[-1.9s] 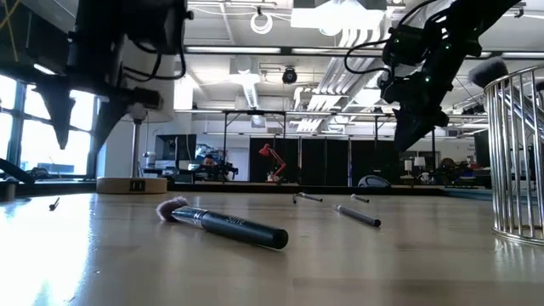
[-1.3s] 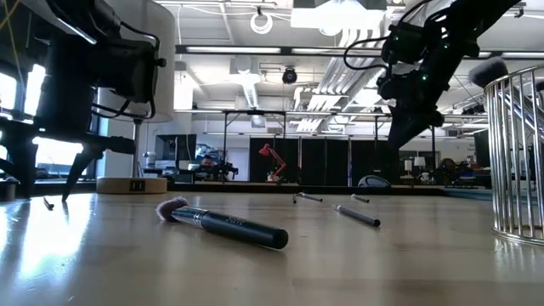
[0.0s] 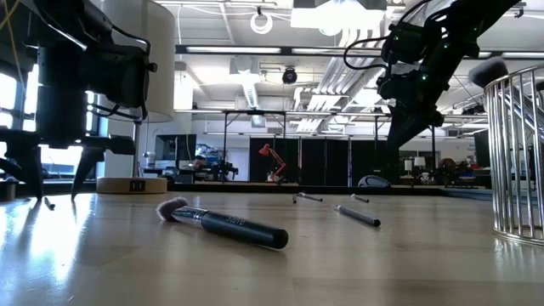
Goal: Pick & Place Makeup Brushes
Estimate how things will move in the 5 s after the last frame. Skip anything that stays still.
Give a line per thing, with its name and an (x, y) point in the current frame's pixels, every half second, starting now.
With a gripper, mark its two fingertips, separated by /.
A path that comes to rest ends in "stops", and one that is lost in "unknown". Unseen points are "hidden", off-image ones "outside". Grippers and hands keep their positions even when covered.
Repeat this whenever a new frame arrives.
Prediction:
slim black eyeshadow brush: (48, 203) (37, 201) (60, 194) (166, 154) hidden hidden hidden hidden (533, 106) stops
robot's left gripper: (28, 203)/(60, 204) (48, 202)/(49, 202) (90, 195)/(90, 195) (212, 146)/(212, 146) (285, 29)/(285, 29) outside outside outside outside (442, 21)/(460, 2) (298, 82)/(299, 82)
robot's right gripper: (387, 147)/(391, 148) (387, 147)/(391, 148) (388, 147)/(392, 149) (395, 151)/(400, 152) (436, 175)/(440, 177) (432, 160)/(434, 166) (434, 161)/(436, 166) (435, 161)/(437, 166) (435, 161)/(437, 166) (427, 159)/(430, 164) (383, 123)/(386, 129)

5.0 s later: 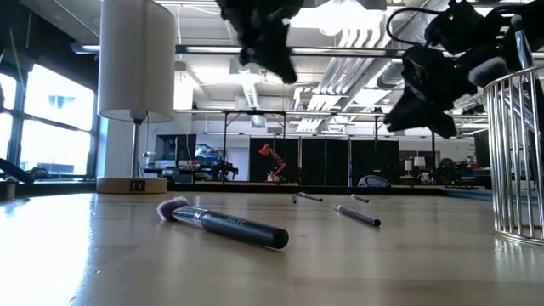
thin black makeup brush: (360, 199) (362, 199) (362, 199) (362, 199) (369, 199) (381, 198) (401, 180) (433, 135) (475, 42) (524, 14) hidden
robot's left gripper: (298, 82)/(299, 82) (219, 100)/(219, 100) (201, 85)/(201, 85) (192, 98)/(192, 98) (193, 98)/(193, 98) (193, 98)/(193, 98) (193, 96)/(193, 96) stops
robot's right gripper: (383, 123)/(386, 129) (341, 100)/(346, 104) (342, 158)/(349, 159) (351, 187)/(359, 186) (350, 190)/(358, 190) (355, 206)/(355, 206) (361, 199)/(361, 199) (401, 139)/(401, 139) outside outside outside

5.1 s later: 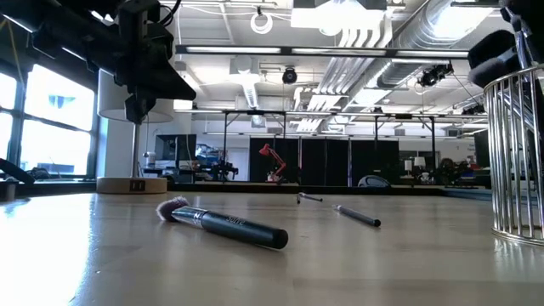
black eyebrow comb brush: (310, 197) (310, 197) (310, 197) (310, 197) (310, 197) (311, 197) (312, 197) (328, 197) (338, 161) (359, 90) (450, 19)
robot's left gripper: (195, 94)/(195, 94) (195, 94)/(195, 94) (196, 96)/(196, 96) (195, 100)/(195, 100) (194, 99)/(194, 99) (179, 105)/(179, 105) (173, 109)/(173, 109) (174, 108)/(174, 108) (176, 107)/(176, 107) (188, 91)/(188, 91) (190, 85)/(190, 85)
robot's right gripper: (518, 6)/(518, 6) outside/(512, 12) (423, 3)/(418, 11) (315, 64)/(316, 65) (289, 143)/(298, 144) (292, 176)/(310, 176) (297, 192)/(313, 194) (312, 204)/(314, 204) (315, 177)/(316, 177) (338, 72)/(339, 73) outside

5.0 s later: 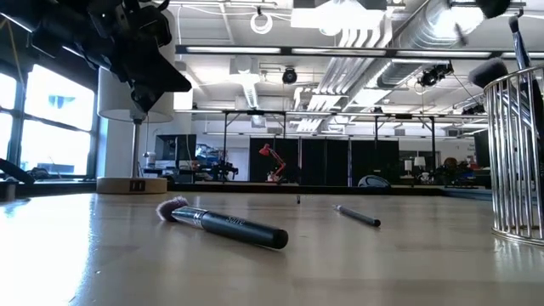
black eyebrow comb brush: (450, 19) (520, 36) (520, 55) (519, 74) (518, 89) stops
thick black makeup brush: (223, 224) (223, 224) (223, 224) (223, 224) (223, 224) (223, 224) (223, 224) (225, 224) (231, 227) (223, 221) (241, 163)
robot's left gripper: (190, 85)/(190, 85) (188, 82)/(188, 82) (176, 72)/(176, 72) (199, 49)/(199, 49) (227, 37)/(227, 37) (226, 96)/(226, 96) (155, 174)/(156, 174) (154, 184)/(182, 183) (162, 224)/(194, 222) (182, 231)/(186, 230) (266, 142)/(266, 142)
robot's right gripper: outside outside outside (388, 18)/(388, 19) (397, 132)/(397, 132) (421, 150)/(421, 151) (422, 150)/(422, 150) (422, 149)/(422, 149) (422, 149)/(422, 149) (422, 149)/(422, 149) (415, 146)/(415, 147)

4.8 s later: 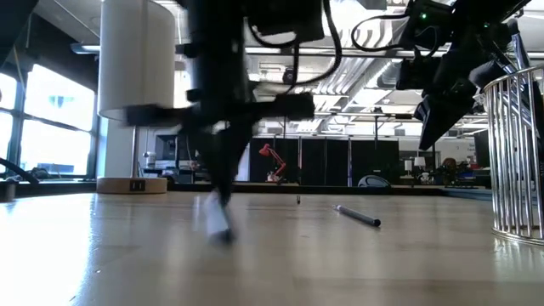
thick black makeup brush: (218, 218) (275, 82) (313, 27) hidden hidden hidden hidden hidden (536, 34) (536, 65) (536, 72)
robot's left gripper: (219, 205)/(219, 205) (297, 65)/(297, 65) (320, 14)/(320, 14) outside outside outside outside (360, 23)/(365, 4) outside outside outside
robot's right gripper: (422, 149)/(422, 149) (386, 112)/(385, 114) (349, 5)/(343, 19) outside outside (387, 1)/(384, 6) outside outside outside outside/(530, 75) outside/(473, 9)

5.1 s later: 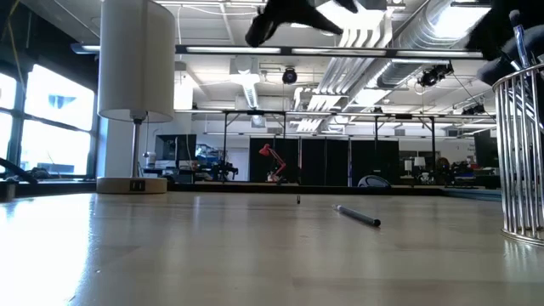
robot's left gripper: (345, 26)/(359, 7) (307, 113)/(318, 105) (286, 162)/(296, 157) (287, 184)/(298, 182) (286, 187)/(296, 186) (311, 127)/(321, 122) (335, 51)/(336, 49) (270, 103)/(270, 103) (137, 112)/(137, 112) (138, 88)/(138, 88) (108, 90)/(108, 90)
robot's right gripper: (474, 33)/(469, 45) (446, 122)/(446, 123) (429, 127)/(429, 128) (424, 127)/(424, 127) (423, 126)/(423, 126) (423, 126)/(423, 126) (424, 126)/(425, 127) (398, 105)/(398, 105) (318, 125)/(318, 125) (296, 134)/(296, 134) (316, 140)/(316, 140)

